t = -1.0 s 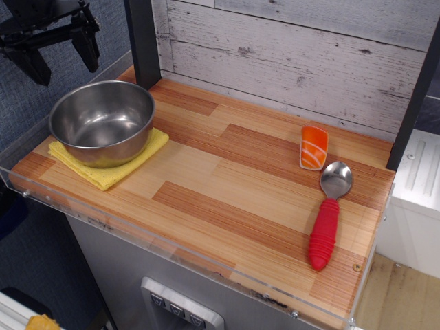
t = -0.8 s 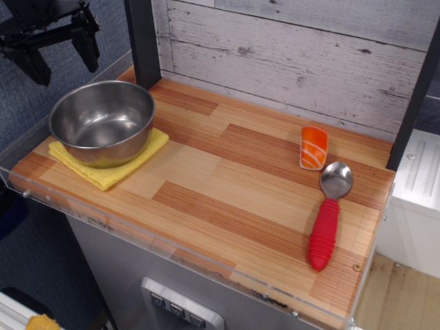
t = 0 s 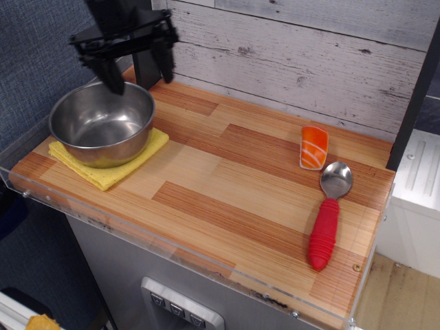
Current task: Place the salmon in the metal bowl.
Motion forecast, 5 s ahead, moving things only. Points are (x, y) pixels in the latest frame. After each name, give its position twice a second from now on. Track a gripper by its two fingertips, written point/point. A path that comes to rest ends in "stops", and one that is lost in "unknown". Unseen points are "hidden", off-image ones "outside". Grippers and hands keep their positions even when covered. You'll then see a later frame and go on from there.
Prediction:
orange salmon sushi: (313, 148) (313, 148) (313, 148) (313, 148) (313, 148) (309, 146) (302, 144) (289, 134) (252, 90) (180, 80) (134, 86)
black robot gripper: (120, 93)/(168, 82) (188, 106)/(241, 100) (244, 125)/(298, 121) (278, 134)/(331, 132) (292, 142)/(344, 143) (288, 144)/(335, 146) (284, 141)/(323, 143) (273, 130)/(306, 131) (234, 89)/(267, 85) (162, 79)/(196, 75) (116, 86)/(150, 80)

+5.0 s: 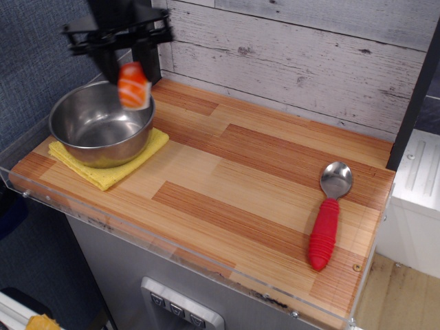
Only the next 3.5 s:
orange salmon sushi: (134, 86) (108, 100) (99, 123) (95, 135) stops
black robot gripper: (116, 86)/(150, 80) (90, 100)/(123, 94) (82, 122)/(115, 117) (77, 139)/(111, 133) (71, 141)/(114, 131) (70, 134)/(118, 123) (71, 88)/(121, 77) (71, 44)/(123, 34)

